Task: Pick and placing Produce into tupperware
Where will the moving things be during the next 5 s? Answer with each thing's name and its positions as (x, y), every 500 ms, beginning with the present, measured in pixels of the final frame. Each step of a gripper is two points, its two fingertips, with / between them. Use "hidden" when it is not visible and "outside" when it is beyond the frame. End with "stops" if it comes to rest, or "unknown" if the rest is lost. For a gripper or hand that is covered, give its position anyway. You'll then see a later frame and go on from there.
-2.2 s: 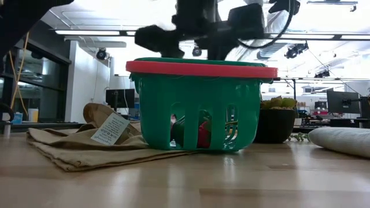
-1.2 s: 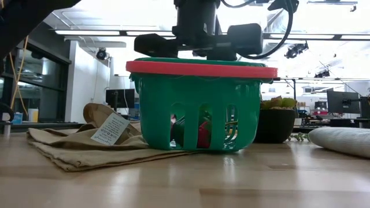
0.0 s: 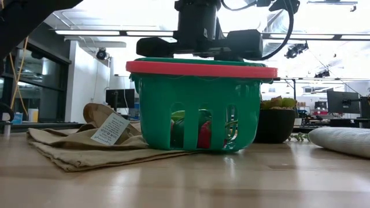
robot's left gripper: (172, 101)/(211, 105) (180, 64)/(209, 59) (173, 4)/outside outside outside outside outside (94, 13)/(98, 9) (96, 8)/(100, 3) stops
robot's right gripper: (271, 0)/(269, 10) (270, 0)/(269, 10) outside/(262, 9) (247, 39)/(251, 45) (240, 77)/(245, 82) (273, 100)/(279, 105) (276, 106)/(283, 110) (275, 114)/(279, 117) (281, 113)/(279, 115) (272, 113)/(279, 116) (267, 115)/(279, 116)

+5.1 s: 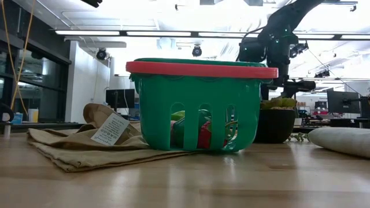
robot's right gripper: (266, 115)/(279, 116) (270, 118)/(284, 119) (272, 123)/(287, 124) (272, 133)/(287, 136) (272, 134)/(287, 137) (275, 135)/(283, 136) (270, 130)/(278, 132) (269, 123)/(277, 124) (279, 124)/(287, 125) (282, 124)/(297, 126) (278, 124)/(293, 127)

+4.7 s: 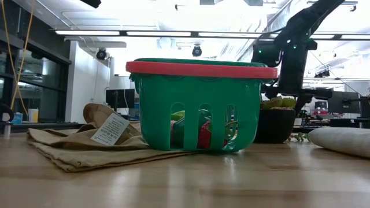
small red fruit: hidden (288, 133) (288, 133) (288, 133) hidden hidden hidden hidden (238, 47) hidden hidden
robot's left gripper: (98, 7)/(100, 5) (98, 7)/(100, 5) (98, 8)/(100, 5) (98, 8)/(100, 5) (98, 8)/(100, 5) (98, 8)/(100, 5) (98, 8)/(100, 5) (98, 7)/(101, 5) (98, 7)/(100, 5) (99, 7)/(101, 4) (102, 3)/outside
robot's right gripper: (276, 123)/(290, 126) (281, 127)/(296, 129) (280, 127)/(295, 129) (279, 132)/(294, 134) (278, 136)/(291, 137) (280, 136)/(289, 137) (278, 133)/(287, 134) (268, 109)/(276, 112) (237, 57)/(241, 63) outside/(230, 6) outside

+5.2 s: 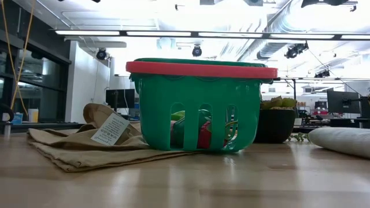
small red fruit: hidden hidden hidden (189, 22) hidden hidden (226, 132) (225, 134) stops
robot's left gripper: (100, 2)/outside (98, 2)/outside (84, 5)/outside (79, 5)/outside (72, 10)/(69, 4) (69, 12)/(66, 6) (70, 12)/(67, 6) (70, 12)/(67, 6) (70, 12)/(67, 6) (77, 14)/(74, 9) (100, 3)/outside
robot's right gripper: outside outside outside (187, 19)/(189, 28) (183, 73)/(187, 79) (194, 96)/(200, 100) (189, 94)/(200, 100) (157, 40)/(167, 49) (201, 27)/(209, 29) (238, 69)/(246, 71) (254, 104)/(261, 106)

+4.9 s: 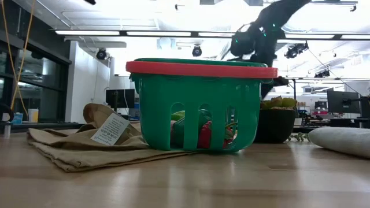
robot's left gripper: (94, 5)/(94, 0) (109, 23)/(112, 20) (118, 38)/(121, 36) (121, 46)/(124, 45) stops
robot's right gripper: (250, 101)/(258, 104) (260, 104)/(263, 106) (263, 106)/(257, 106) (262, 113)/(254, 113) (260, 118)/(252, 118) (262, 117)/(254, 118) (281, 111)/(272, 112) (269, 118)/(260, 115) (270, 127)/(260, 125) (270, 133)/(261, 131) (270, 135)/(261, 132)

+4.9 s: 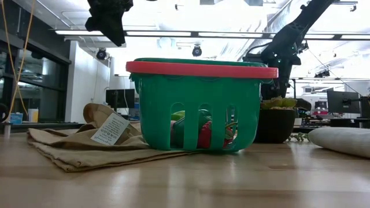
small dark fruit: hidden hidden hidden hidden hidden hidden hidden (202, 42) (190, 36) (189, 50) hidden
robot's left gripper: (121, 46)/(124, 44) (121, 46)/(124, 44) (121, 46)/(124, 44) (121, 46)/(124, 44) (121, 46)/(124, 44) (121, 46)/(123, 44) (121, 46)/(123, 44) (120, 38)/(121, 33) (109, 30)/(109, 23) (106, 33)/(105, 25) (105, 33)/(104, 26)
robot's right gripper: (270, 135)/(261, 132) (270, 134)/(261, 133) (269, 134)/(263, 133) (268, 134)/(262, 132) (242, 112)/(238, 110) (226, 89)/(222, 88) (212, 66)/(207, 66) (207, 44)/(201, 46) (194, 37)/(190, 43) (199, 54)/(197, 60) (197, 83)/(197, 88)

